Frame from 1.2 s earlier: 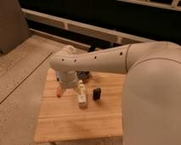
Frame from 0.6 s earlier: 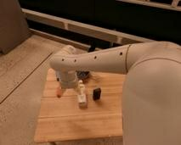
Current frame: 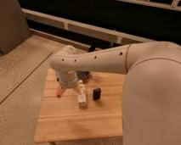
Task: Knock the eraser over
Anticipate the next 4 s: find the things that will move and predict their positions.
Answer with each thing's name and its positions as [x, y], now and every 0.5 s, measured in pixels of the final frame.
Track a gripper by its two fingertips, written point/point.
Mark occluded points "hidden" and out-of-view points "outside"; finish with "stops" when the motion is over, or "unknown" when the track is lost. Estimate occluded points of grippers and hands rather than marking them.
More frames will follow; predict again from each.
robot's right gripper: [63, 96]/[81, 94] [63, 96]/[80, 94] [65, 95]/[81, 95] [66, 96]/[82, 96] [67, 101]/[84, 100] [73, 105]/[90, 104] [72, 103]/[89, 102] [83, 101]/[99, 102] [84, 101]/[99, 102]

